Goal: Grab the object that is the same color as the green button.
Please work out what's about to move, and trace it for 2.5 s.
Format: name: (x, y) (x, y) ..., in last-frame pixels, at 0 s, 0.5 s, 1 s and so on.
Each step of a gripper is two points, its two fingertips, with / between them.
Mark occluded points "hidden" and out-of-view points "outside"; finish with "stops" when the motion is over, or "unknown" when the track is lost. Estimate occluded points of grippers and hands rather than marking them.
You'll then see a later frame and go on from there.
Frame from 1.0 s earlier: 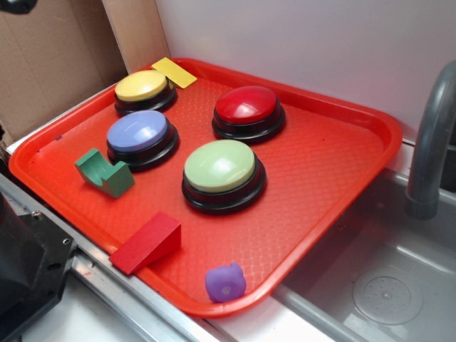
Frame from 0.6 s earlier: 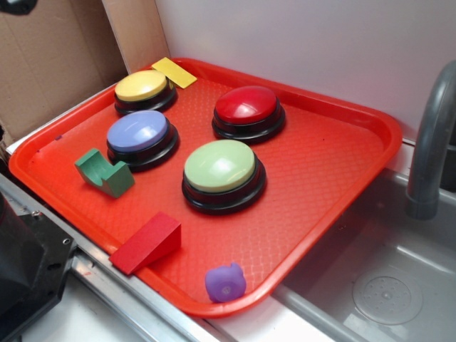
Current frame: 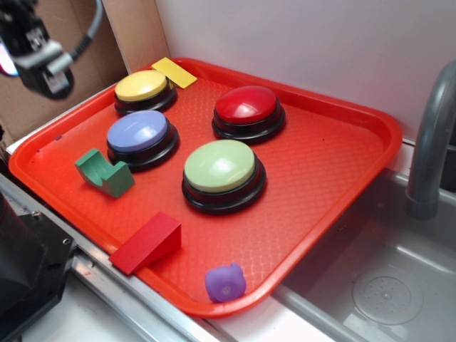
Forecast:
green arch block: (105, 173) (105, 173) (103, 174) (100, 176) (94, 179) (90, 182)
robot's right gripper: (26, 78)/(63, 94) (57, 128)/(96, 147) (85, 159)/(125, 182) (102, 173)/(142, 194) (117, 180)/(141, 191) (102, 170)/(122, 177)

